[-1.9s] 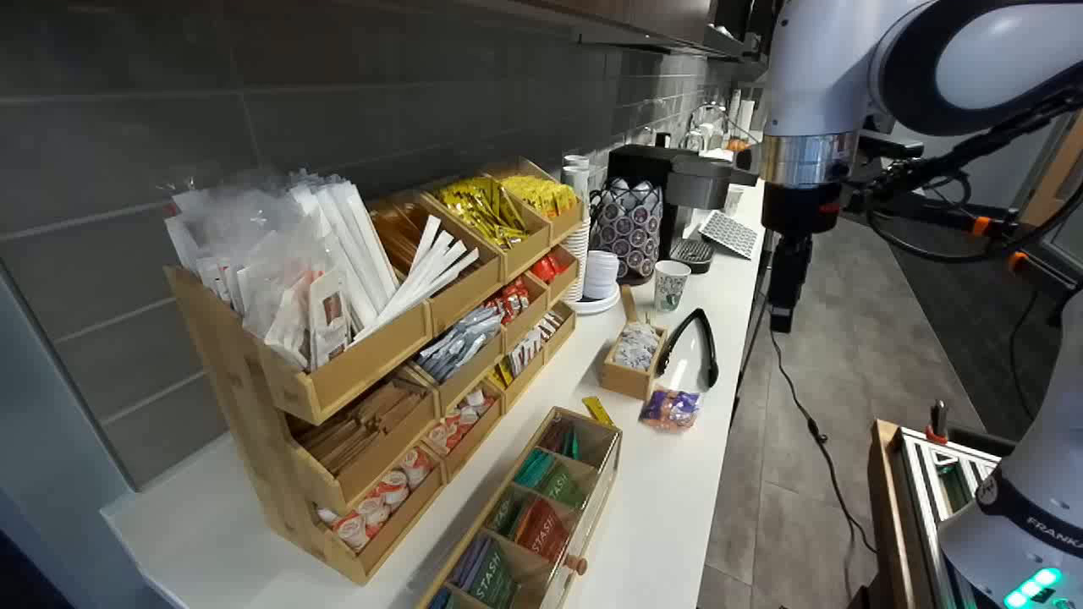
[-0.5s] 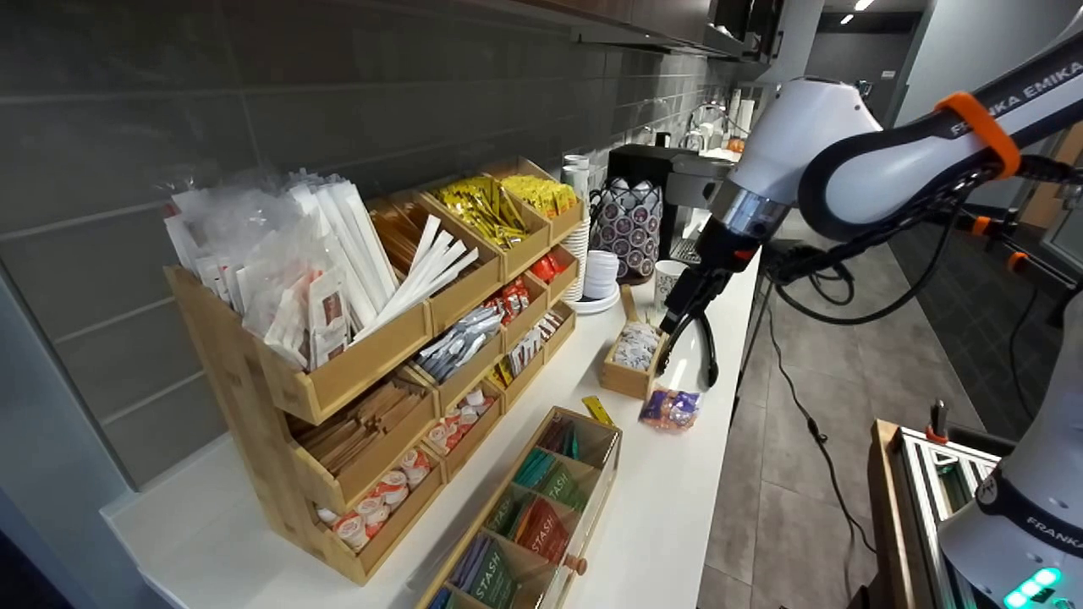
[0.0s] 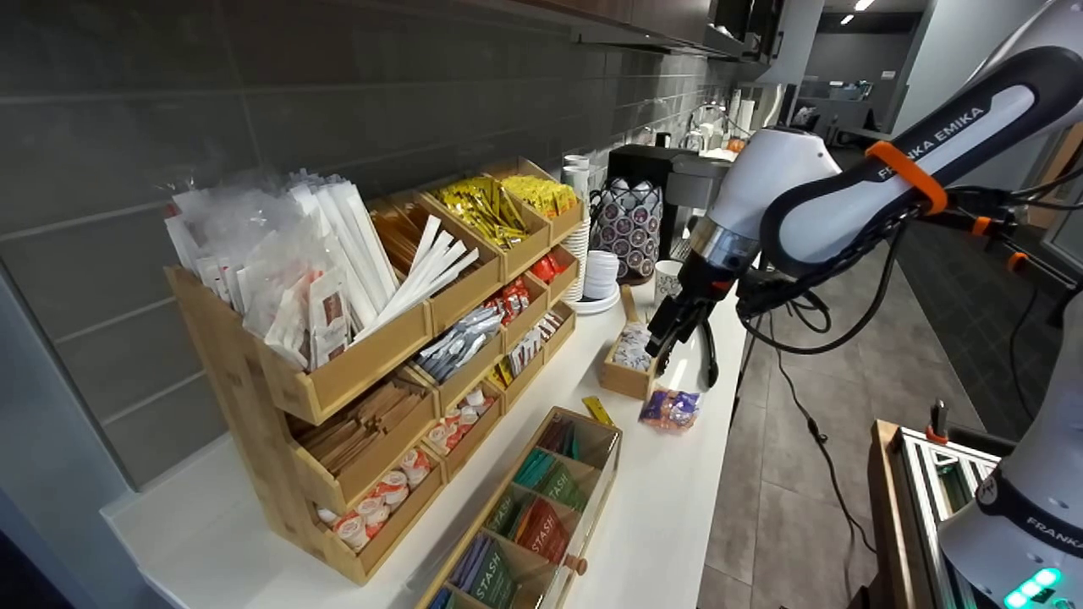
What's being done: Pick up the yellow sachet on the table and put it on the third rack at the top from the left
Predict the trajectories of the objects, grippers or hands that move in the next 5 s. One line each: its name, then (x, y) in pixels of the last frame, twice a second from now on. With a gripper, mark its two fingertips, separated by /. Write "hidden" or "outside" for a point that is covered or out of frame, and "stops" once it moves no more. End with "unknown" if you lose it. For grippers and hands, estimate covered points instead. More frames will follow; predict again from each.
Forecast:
yellow sachet: (597, 411) (597, 411) (597, 411) (597, 411) (596, 411) (592, 410) (588, 404) (586, 392) (581, 371) (569, 315) (556, 279)
gripper: (678, 340)/(651, 354) (663, 345)/(635, 357) (645, 377)/(614, 388) (623, 391)/(592, 402) (608, 402)/(580, 412) (593, 408)/(583, 411) (585, 407)/(585, 407) (580, 408)/(580, 408) (578, 370)/(578, 371) (561, 295)/(560, 295) (559, 288)/(558, 288)

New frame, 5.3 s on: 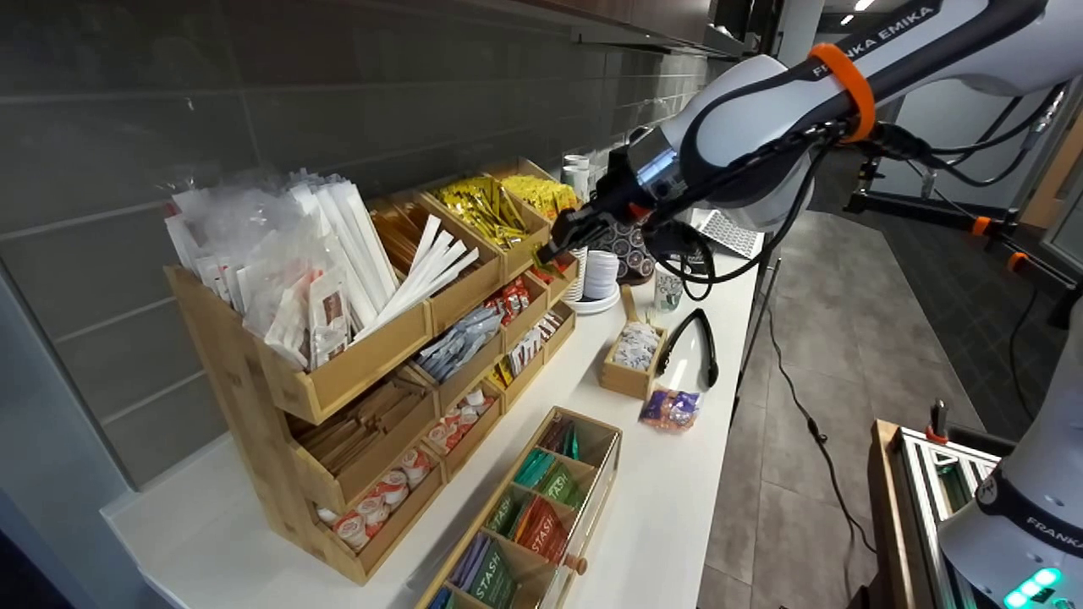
yellow sachet: (547, 262) (516, 213) (504, 195) (496, 185) (496, 189) (496, 194) stops
gripper: (543, 260)/(542, 260) (508, 217)/(507, 217) (492, 180)/(491, 180) (499, 181)/(498, 181) (498, 183)/(497, 183) (502, 185)/(499, 186) (510, 189)/(491, 195) (514, 174)/(484, 178) (550, 173)/(520, 179) (581, 184)/(552, 192) (616, 176)/(587, 184)

